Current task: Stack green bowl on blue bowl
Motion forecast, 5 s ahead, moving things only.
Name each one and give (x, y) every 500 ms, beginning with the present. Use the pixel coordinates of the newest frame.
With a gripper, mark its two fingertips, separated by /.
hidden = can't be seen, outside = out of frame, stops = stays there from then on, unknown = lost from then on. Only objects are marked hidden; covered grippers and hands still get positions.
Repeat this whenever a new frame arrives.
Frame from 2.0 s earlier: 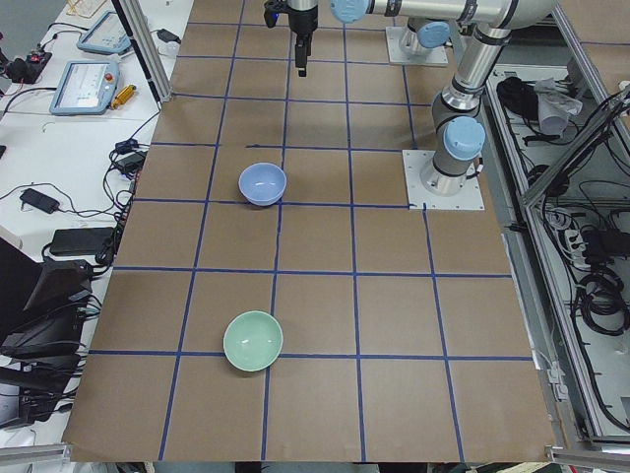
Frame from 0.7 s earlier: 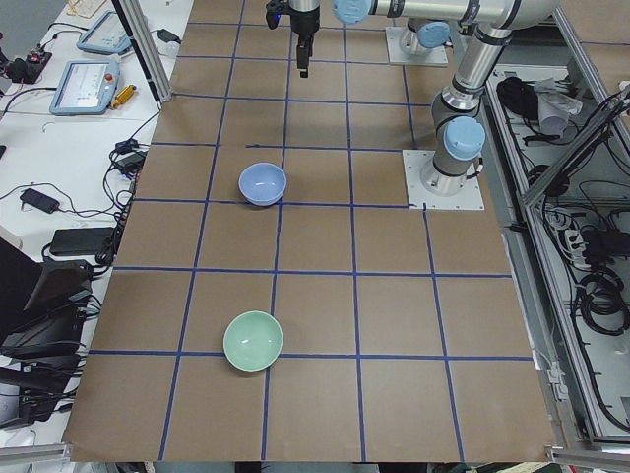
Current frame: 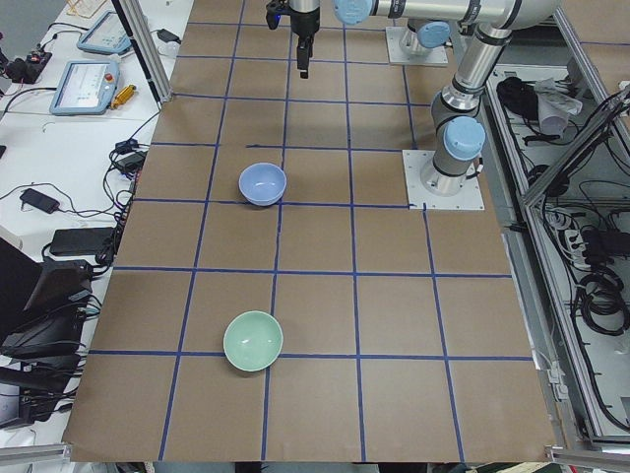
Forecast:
robot's left gripper: (304, 79)/(308, 60) (301, 82)/(305, 63) (294, 92)/(301, 71) (289, 114)/(302, 94) (284, 152)/(305, 131) (281, 190)/(307, 171) (283, 231)/(311, 213) (282, 268)/(312, 252) (274, 297)/(306, 282) (266, 313)/(299, 301) (264, 324)/(296, 313)

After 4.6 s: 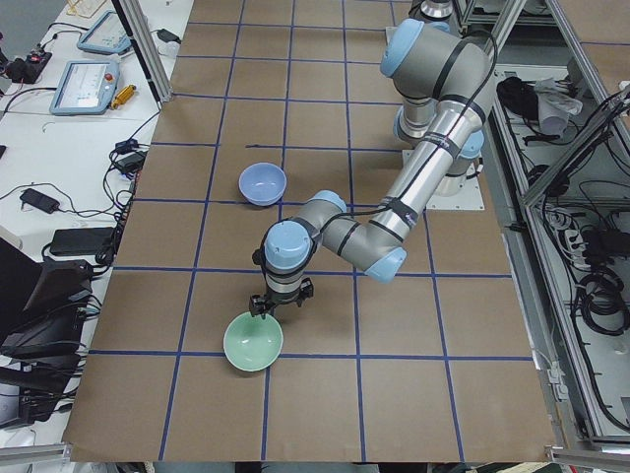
green bowl: (253, 341) (253, 341) (253, 341) (253, 341) (253, 341) (253, 341) (251, 342) (247, 344) (241, 332) (232, 301) (223, 270)
robot's left gripper: (264, 317)/(297, 306) (265, 327)/(297, 316) (261, 336)/(293, 325) (260, 337)/(291, 327) (259, 342)/(289, 332) (258, 345)/(288, 335) (268, 343)/(278, 340) (271, 342)/(275, 341) (270, 341)/(273, 340) (266, 336)/(270, 335) (254, 294)/(257, 293)

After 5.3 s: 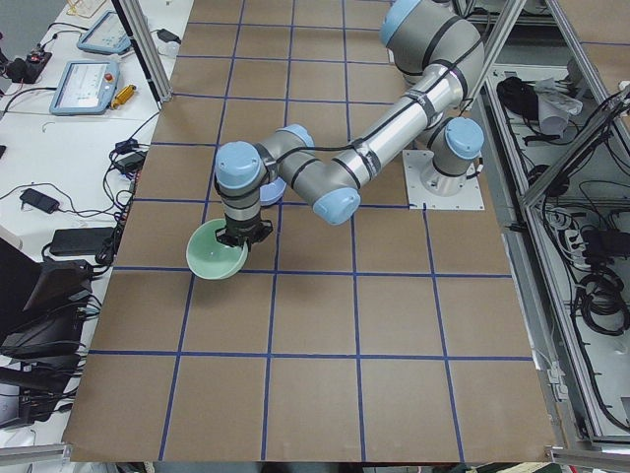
green bowl: (217, 249) (228, 219) (240, 188) (250, 172) (257, 174) (261, 177) stops
robot's left gripper: (246, 253)/(249, 252) (243, 197)/(246, 196) (255, 168)/(257, 166) (270, 169)/(273, 168) (277, 169)/(279, 168) (276, 171)/(281, 166) (268, 164)/(286, 150) (271, 138)/(284, 120) (285, 108)/(291, 88) (304, 92)/(306, 71) (310, 82)/(313, 62)

